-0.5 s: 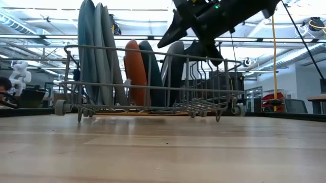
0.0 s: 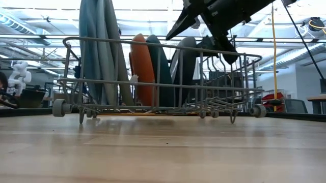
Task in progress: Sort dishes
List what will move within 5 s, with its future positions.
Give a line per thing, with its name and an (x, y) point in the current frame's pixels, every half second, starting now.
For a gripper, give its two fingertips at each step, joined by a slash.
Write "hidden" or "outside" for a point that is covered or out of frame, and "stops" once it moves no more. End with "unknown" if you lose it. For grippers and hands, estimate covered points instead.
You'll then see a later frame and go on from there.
grey wire dish rack: (159, 80) (174, 79) (189, 78) (204, 78) stops
blue plate: (91, 48) (103, 47) (116, 46) (128, 45) stops
pale green plate: (105, 50) (117, 49) (129, 48) (141, 48) stops
grey plate: (118, 52) (130, 51) (143, 51) (156, 50) stops
orange bowl: (143, 71) (155, 70) (167, 70) (179, 70) stops
dark teal bowl: (160, 72) (172, 71) (183, 71) (195, 71) stops
dark grey bowl: (183, 72) (198, 74) (213, 77) (229, 79) stops
robot's left gripper: outside outside outside outside outside outside outside (65, 16)/(65, 16) (66, 41)/(66, 41) stops
robot's right gripper: (166, 41)/(180, 58) (183, 47)/(198, 57) (197, 32)/(214, 35) (191, 24)/(207, 25) outside outside outside (314, 20)/(314, 20) (302, 39)/(302, 39) (300, 40)/(299, 40) (300, 40)/(299, 40)

